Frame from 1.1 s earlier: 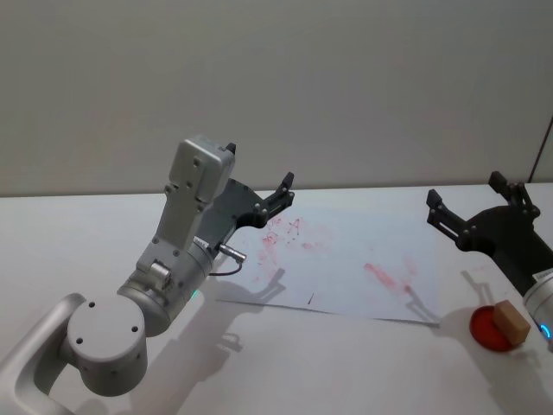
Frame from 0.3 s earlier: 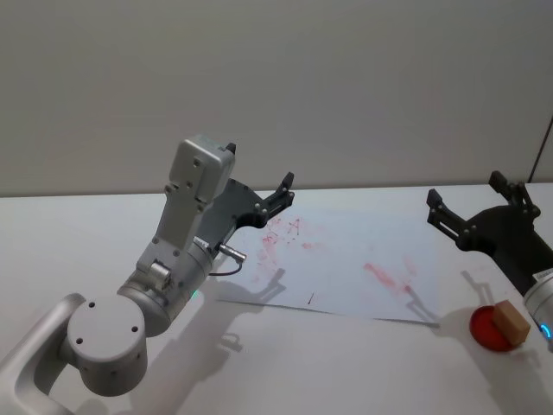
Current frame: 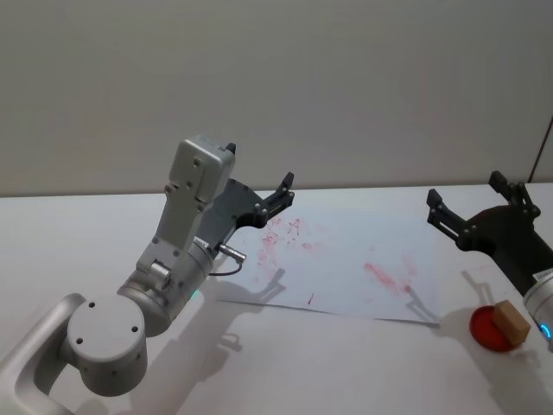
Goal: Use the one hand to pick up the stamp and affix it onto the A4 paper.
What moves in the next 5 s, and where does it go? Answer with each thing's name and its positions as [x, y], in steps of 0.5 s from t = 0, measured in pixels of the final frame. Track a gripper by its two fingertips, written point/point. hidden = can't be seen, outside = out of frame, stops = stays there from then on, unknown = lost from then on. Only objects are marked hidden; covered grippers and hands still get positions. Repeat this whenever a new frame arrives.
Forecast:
wooden block stamp: [511, 322] [511, 322] [511, 322] [511, 322] [511, 322] [509, 322] [507, 321] [503, 319] [476, 287] [411, 267] [380, 278]
robot's right gripper: [431, 198]/[490, 180] [444, 218]/[503, 201] [483, 264]/[544, 248] [498, 292]/outside [494, 321]/[551, 302] [479, 323]/[531, 305] [484, 318]/[512, 308] [491, 316]/[503, 311] [464, 283]/[477, 278] [394, 255]/[405, 250] [368, 275]/[378, 269]

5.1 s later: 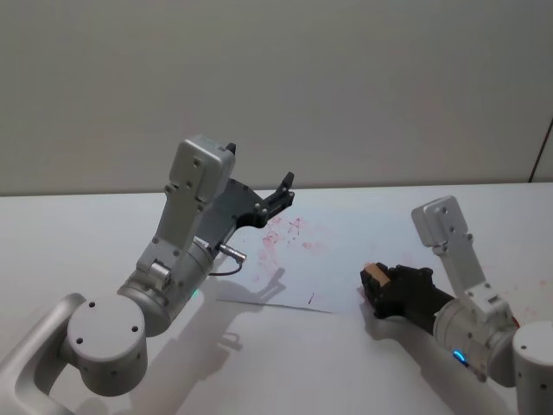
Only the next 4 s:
wooden block stamp: [376, 282] [373, 286] [388, 261] [422, 235] [472, 269] [496, 293] [498, 305] [496, 309] [497, 310]
robot's right gripper: [366, 278]/[376, 273] [363, 288]/[373, 282] [362, 256]/[373, 251] [410, 223]/[421, 219] [465, 267]/[477, 263] [484, 287]/[497, 283] [486, 303]/[499, 298] [484, 302]/[496, 297] [476, 302]/[501, 292]

